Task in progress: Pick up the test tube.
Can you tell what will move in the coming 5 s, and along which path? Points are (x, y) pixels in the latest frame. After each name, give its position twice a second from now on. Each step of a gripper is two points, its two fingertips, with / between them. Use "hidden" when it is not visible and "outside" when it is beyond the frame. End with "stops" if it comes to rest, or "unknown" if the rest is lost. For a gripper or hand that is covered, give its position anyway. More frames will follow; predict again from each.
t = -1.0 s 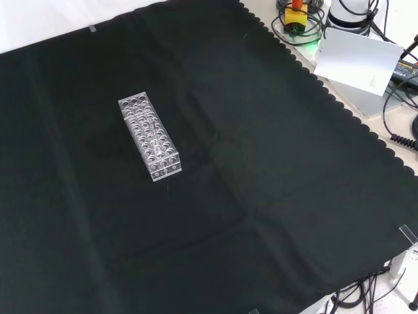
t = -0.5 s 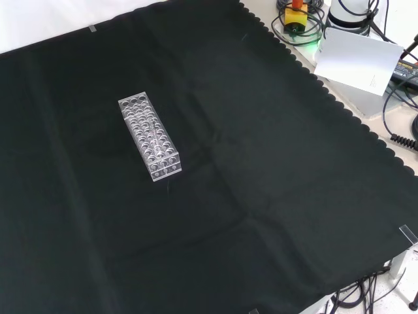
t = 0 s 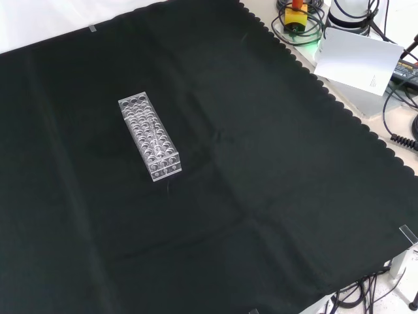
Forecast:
white robot gripper: outside outside (118, 17)/(176, 28) (116, 44)/(169, 51) (114, 78)/(160, 79) (117, 102)/(161, 99) (123, 120)/(164, 115) (131, 130)/(168, 124) (137, 131)/(169, 127) (142, 132)/(167, 129) (143, 133)/(158, 131)

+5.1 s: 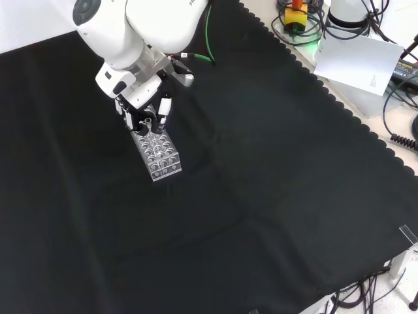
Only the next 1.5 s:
clear glass test tube: (153, 138) (152, 132) (150, 126) (150, 121)
white robot gripper: (143, 133)/(156, 131) (142, 127)/(155, 125) (141, 121)/(155, 120) (140, 116)/(154, 115)

